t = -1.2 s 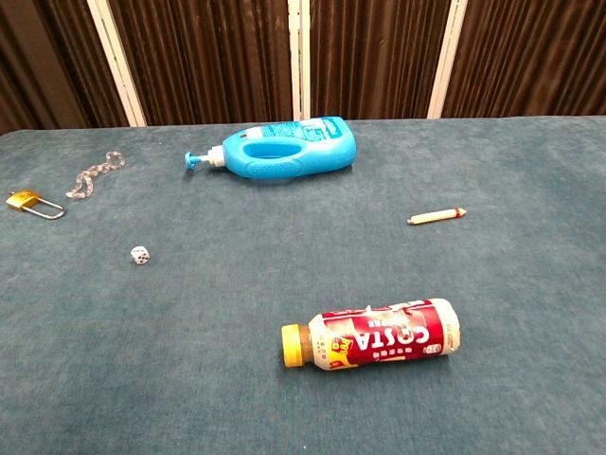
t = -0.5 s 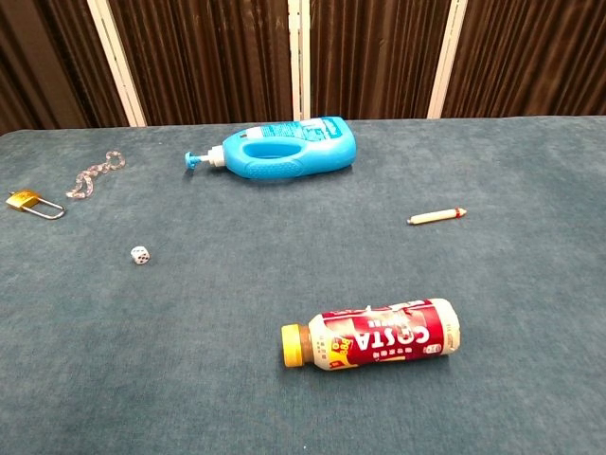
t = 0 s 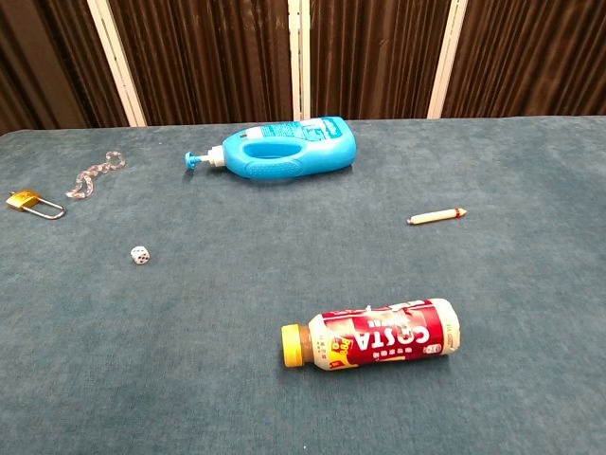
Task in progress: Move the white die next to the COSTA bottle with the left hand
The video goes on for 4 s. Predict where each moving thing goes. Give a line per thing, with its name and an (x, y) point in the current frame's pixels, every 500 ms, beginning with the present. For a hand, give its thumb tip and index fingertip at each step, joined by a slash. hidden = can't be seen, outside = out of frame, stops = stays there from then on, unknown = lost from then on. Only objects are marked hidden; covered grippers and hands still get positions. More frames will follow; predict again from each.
white die: (140, 255) (140, 255) (140, 255) (140, 255) (137, 254) (167, 231) (218, 235) (253, 374) (263, 400)
left robot hand: outside (26, 238)/(80, 197) (105, 253)/(143, 228) (120, 262)/(150, 242) (124, 256)/(144, 245) (149, 218)/(177, 196) (164, 172)/(209, 120) (98, 174)/(146, 81) outside

